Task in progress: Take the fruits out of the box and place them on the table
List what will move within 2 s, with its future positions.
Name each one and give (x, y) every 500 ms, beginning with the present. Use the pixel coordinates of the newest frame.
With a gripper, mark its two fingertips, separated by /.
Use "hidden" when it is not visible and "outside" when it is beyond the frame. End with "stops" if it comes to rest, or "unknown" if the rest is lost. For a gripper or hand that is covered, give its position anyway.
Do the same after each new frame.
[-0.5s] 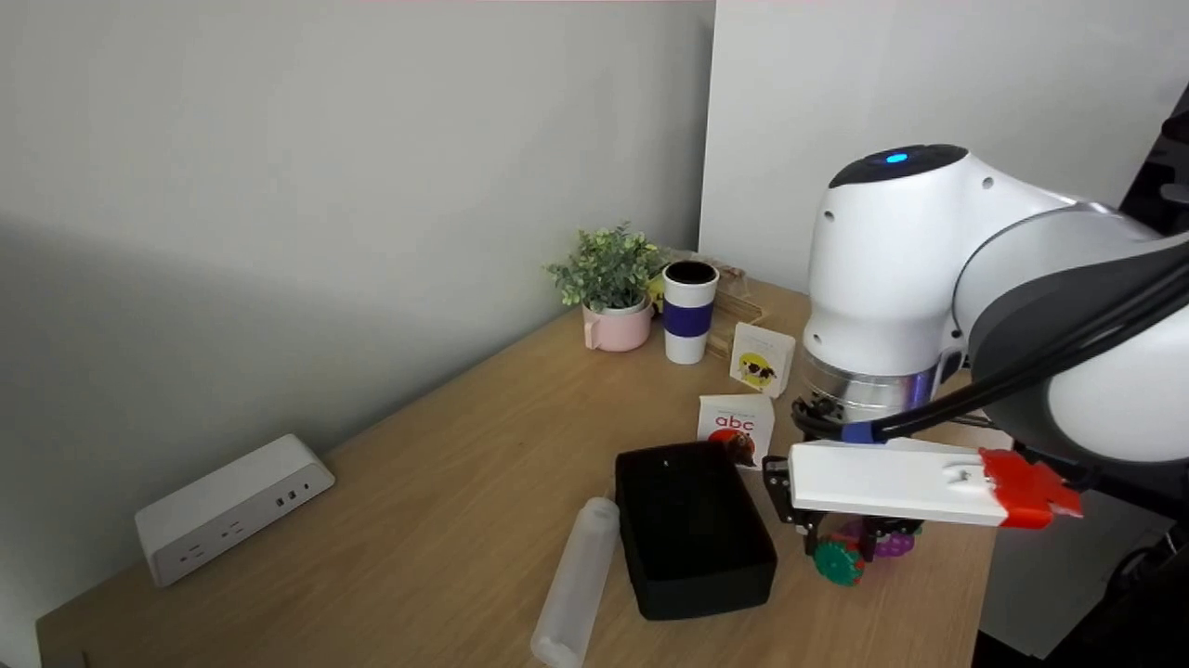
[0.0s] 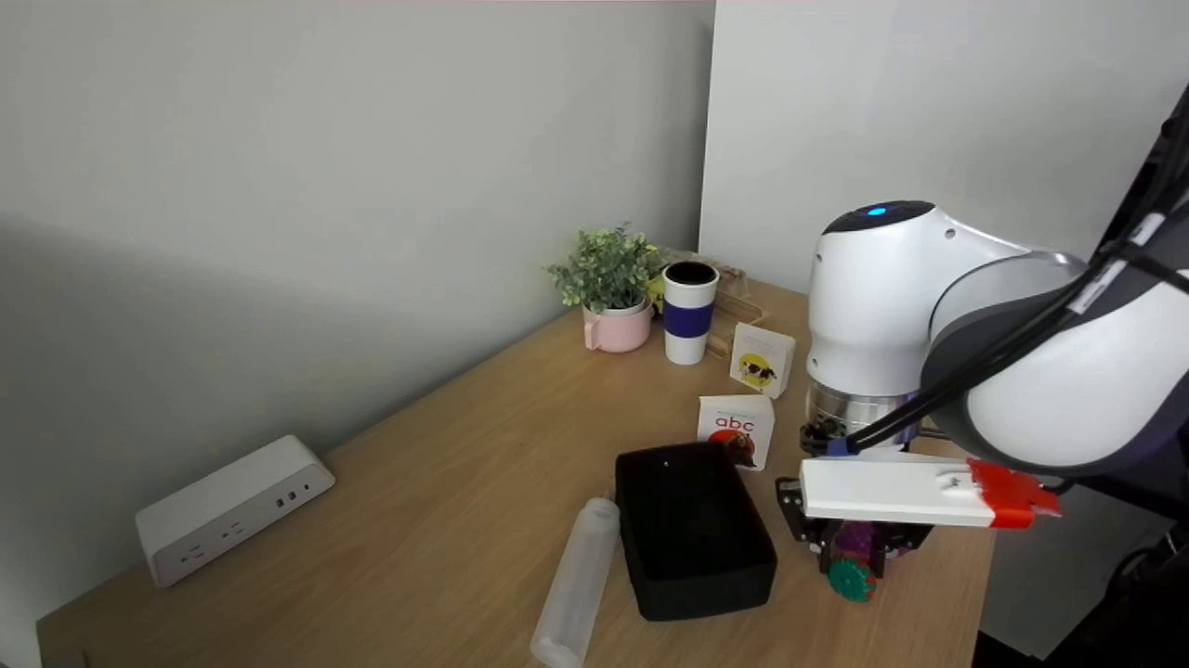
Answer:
gripper: (871, 567)/(825, 564) (848, 562)/(802, 562) (856, 552)/(769, 547) (858, 523)/(764, 510) (905, 484)/(797, 466)

